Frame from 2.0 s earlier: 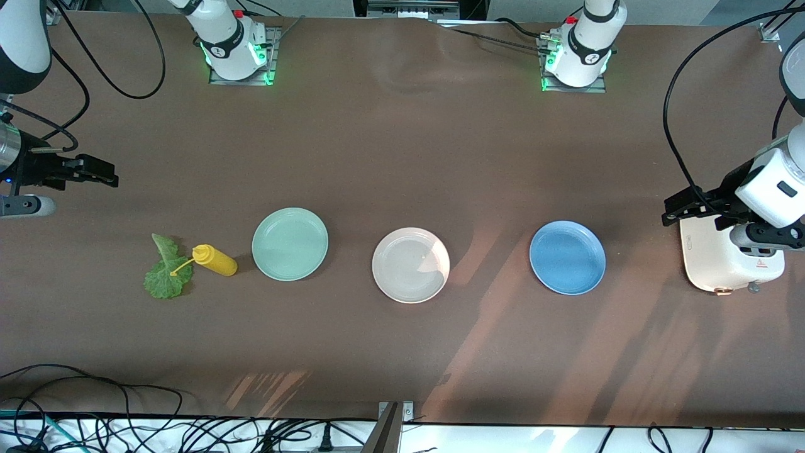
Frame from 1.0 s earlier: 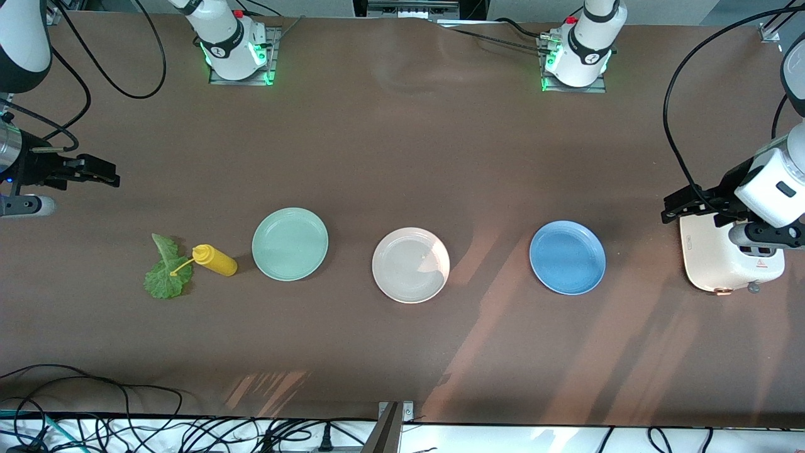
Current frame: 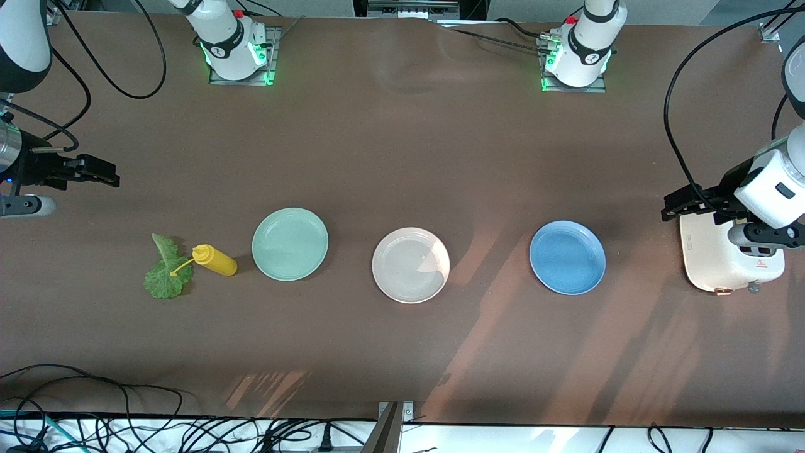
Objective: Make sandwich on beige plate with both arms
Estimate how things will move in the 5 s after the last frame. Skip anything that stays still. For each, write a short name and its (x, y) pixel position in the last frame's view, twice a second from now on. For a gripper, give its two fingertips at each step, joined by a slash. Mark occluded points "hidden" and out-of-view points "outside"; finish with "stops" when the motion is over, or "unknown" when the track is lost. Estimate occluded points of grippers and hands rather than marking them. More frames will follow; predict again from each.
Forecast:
robot's left gripper: (665, 216)/(713, 219) (667, 216)/(715, 219) (668, 217)/(716, 219) (668, 217)/(715, 220) (668, 217)/(715, 219) (668, 217)/(715, 219) (672, 217)/(720, 219) (673, 217)/(721, 219) (674, 218)/(721, 219) (685, 218)/(732, 219) (722, 218)/(768, 215)

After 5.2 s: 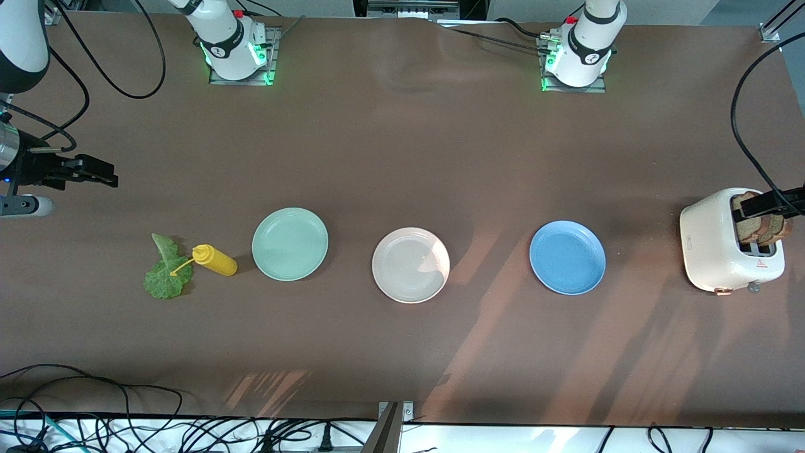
bread slice: (747, 218) (747, 218) (747, 218) (747, 218) (747, 218) (750, 218) (741, 218) (667, 219) (560, 236) (465, 263) (413, 273)
robot's left gripper: (737, 217)/(782, 213) (758, 214)/(803, 213) (749, 215)/(788, 214) (742, 217)/(778, 216) (746, 215)/(769, 215) (758, 217)/(763, 217) (771, 207)/(775, 207) (685, 214)/(689, 214) (562, 226)/(565, 225) (476, 257)/(479, 255) (421, 265)/(424, 264)
robot's right gripper: (65, 185)/(114, 182) (68, 195)/(116, 193) (67, 205)/(115, 202) (68, 206)/(117, 204) (72, 206)/(119, 204) (73, 206)/(120, 204) stops

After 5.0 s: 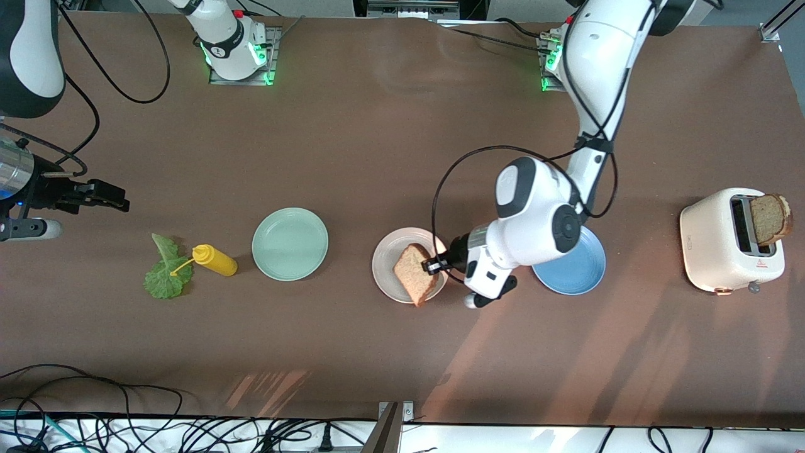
green lettuce leaf: (167, 268) (167, 268) (167, 268) (167, 268) (167, 268) (167, 268) (167, 268) (161, 264) (150, 253) (142, 237) (225, 255)
robot's left gripper: (424, 265)/(427, 264) (412, 265)/(415, 264) (406, 260)/(408, 259) (406, 260)/(408, 259) (410, 260)/(413, 259) (412, 263)/(426, 256) (438, 271)/(461, 258) (506, 277)/(536, 262) (591, 271)/(628, 261) (663, 262)/(706, 259) (670, 262)/(713, 259)
robot's right gripper: (78, 209)/(124, 207) (79, 209)/(125, 208) (95, 215)/(138, 213) (94, 231)/(136, 230) (111, 263)/(149, 260) (129, 286)/(165, 280) (146, 280)/(178, 274) (149, 275)/(172, 270) (147, 259)/(152, 258) (140, 241)/(144, 240) (200, 243)/(204, 242)

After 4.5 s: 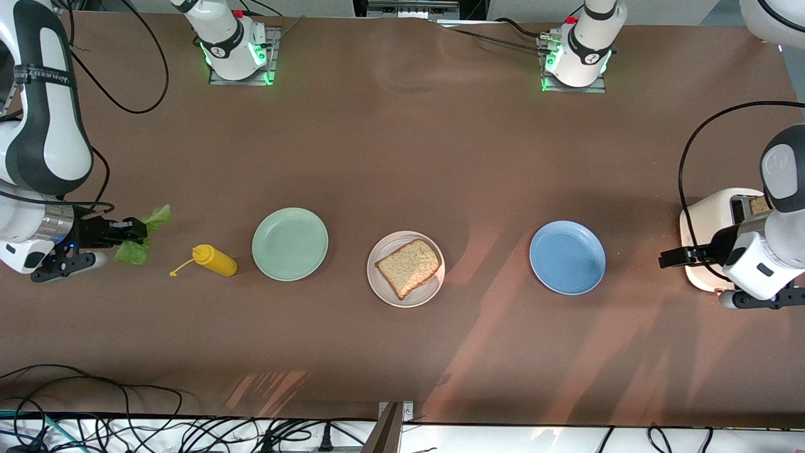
green lettuce leaf: (140, 237) (222, 254) (305, 272) (364, 279) (395, 276) (404, 274) (406, 270) (400, 264) (406, 267) (406, 275) (404, 275)
robot's right gripper: (140, 241)/(143, 240) (198, 242)/(202, 242) (303, 267)/(307, 268) (357, 286)/(360, 287) (390, 275)/(393, 277) (392, 277)/(403, 281) (389, 268)/(414, 279) (374, 260)/(404, 275) (374, 262)/(404, 277) (374, 273)/(404, 287) (368, 282)/(398, 294)

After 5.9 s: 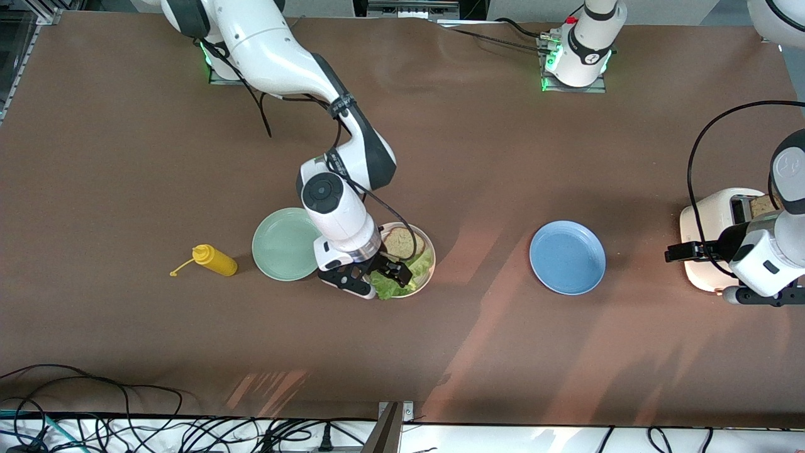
yellow mustard bottle: (214, 260) (214, 260) (214, 260) (214, 260) (214, 260) (214, 260) (214, 260) (213, 265) (213, 276) (227, 280) (257, 276)
robot's left gripper: (668, 256)/(711, 256) (668, 256)/(710, 256) (676, 254)/(719, 255) (708, 234)/(754, 241) (764, 217)/outside stops
robot's right gripper: (370, 272)/(401, 284) (316, 272)/(350, 278) (241, 258)/(275, 254) (177, 250)/(209, 232) (128, 256)/(153, 225) (159, 268)/(173, 235) (190, 278)/(200, 245) (220, 285)/(229, 255) (231, 285)/(236, 271) (228, 285)/(232, 274) (250, 275)/(255, 264)

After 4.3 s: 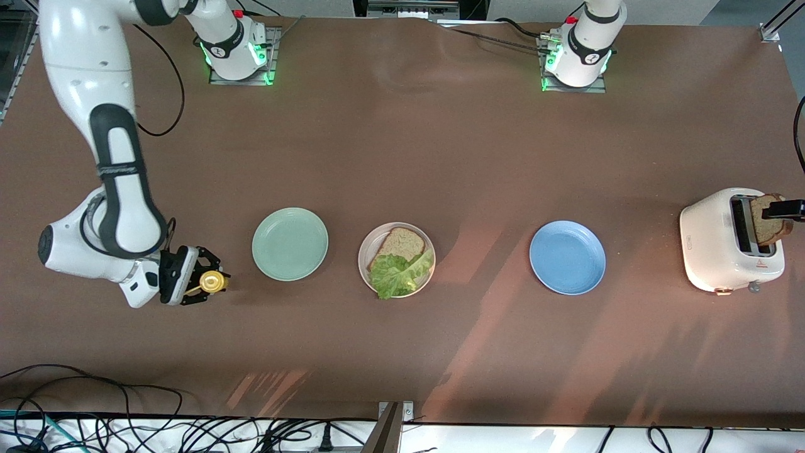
yellow mustard bottle: (213, 282) (246, 278) (272, 272) (297, 267) (322, 262) (281, 270) (241, 279) (213, 283) (214, 281) stops
robot's right gripper: (223, 289)/(227, 276) (239, 279)/(245, 268) (276, 265)/(282, 254) (300, 265)/(304, 254) (300, 267)/(304, 257) (260, 279)/(267, 268) (227, 281)/(233, 268) (226, 283)/(227, 271) (235, 283)/(236, 272) (233, 287)/(234, 273) (220, 296)/(223, 265)

